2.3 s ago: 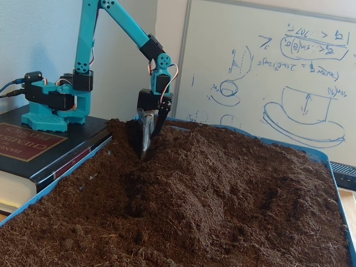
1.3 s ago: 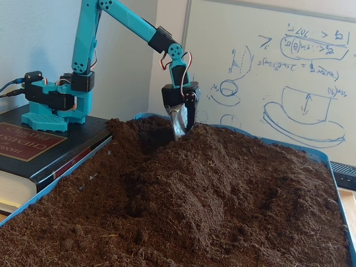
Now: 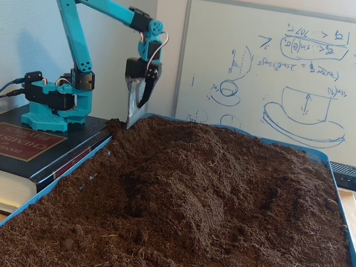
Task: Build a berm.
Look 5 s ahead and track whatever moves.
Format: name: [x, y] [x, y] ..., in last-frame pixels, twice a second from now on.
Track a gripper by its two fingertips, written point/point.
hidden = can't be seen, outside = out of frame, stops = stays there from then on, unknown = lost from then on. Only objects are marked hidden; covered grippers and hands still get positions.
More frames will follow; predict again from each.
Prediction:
silver scoop blade: [135, 102] [136, 108] [133, 118] [153, 129] [172, 119] [185, 101] [214, 96] [268, 109] [263, 132] [258, 155] [247, 160]
robot gripper: [133, 107]/[139, 107] [135, 113]/[141, 113] [132, 122]/[137, 122] [154, 135]/[159, 135] [174, 125]/[179, 124] [186, 104]/[191, 102] [216, 96]/[221, 93] [272, 109]/[277, 105] [266, 134]/[271, 130] [260, 158]/[266, 155] [249, 163]/[254, 161]

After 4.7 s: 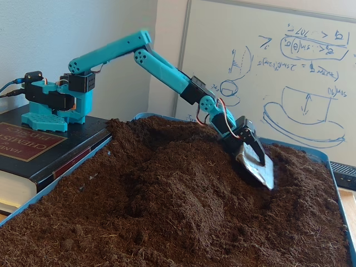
silver scoop blade: [256, 165] [241, 157] [226, 150] [242, 155] [258, 161] [266, 165] [239, 159] [227, 154] [228, 147] [262, 131] [255, 144]
robot gripper: [258, 168]/[264, 165] [243, 160]/[248, 157] [228, 152]/[233, 150] [243, 158]/[248, 154] [258, 163]/[264, 159] [266, 167]/[272, 162] [241, 163]/[246, 160] [228, 158]/[233, 156] [230, 151]/[235, 148] [263, 133]/[268, 130] [255, 146]/[260, 143]

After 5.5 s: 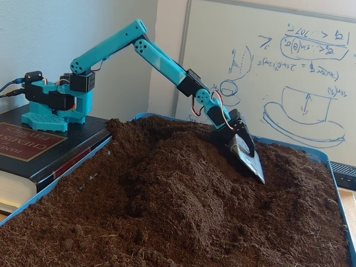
silver scoop blade: [248, 157] [225, 148] [224, 138] [254, 162] [242, 154] [230, 146] [231, 143] [244, 146] [242, 152] [233, 155] [222, 151]
robot gripper: [248, 160]/[253, 157] [226, 151]/[231, 149] [224, 142]/[230, 140] [255, 164]/[260, 161] [242, 157]/[248, 155] [230, 150]/[235, 149] [231, 146]/[236, 145] [245, 149]/[250, 146] [243, 155]/[249, 152] [235, 159]/[241, 156] [223, 156]/[229, 153]

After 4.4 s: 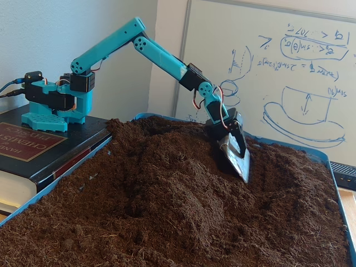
silver scoop blade: [235, 156] [224, 152] [216, 148] [226, 137] [200, 104] [149, 76] [128, 103] [135, 125] [144, 142] [148, 143] [159, 140]
robot gripper: [238, 159]/[243, 157] [225, 156]/[230, 154] [216, 152]/[222, 151] [227, 141]/[232, 138] [200, 109]/[205, 108] [147, 82]/[153, 83] [127, 107]/[132, 107] [134, 130]/[140, 130] [145, 150]/[151, 150] [149, 151]/[155, 151] [162, 148]/[168, 148]

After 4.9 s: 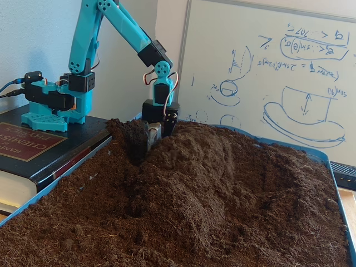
silver scoop blade: [152, 142] [187, 131] [165, 118] [153, 115] [153, 128] [160, 133] [168, 134] [169, 136] [182, 132] [187, 130] [193, 126]
brown soil mound: [189, 175] [199, 179] [200, 179] [200, 180] [200, 180] [200, 180] [200, 180] [200, 180] [202, 178] stops
robot gripper: [155, 150]/[161, 150] [189, 142]/[195, 141] [166, 124]/[172, 124] [152, 119]/[158, 119] [153, 133]/[159, 133] [160, 138]/[166, 138] [168, 138]/[174, 138] [171, 140]/[177, 140] [185, 138]/[191, 137] [190, 137]/[196, 135] [197, 132]/[204, 131]

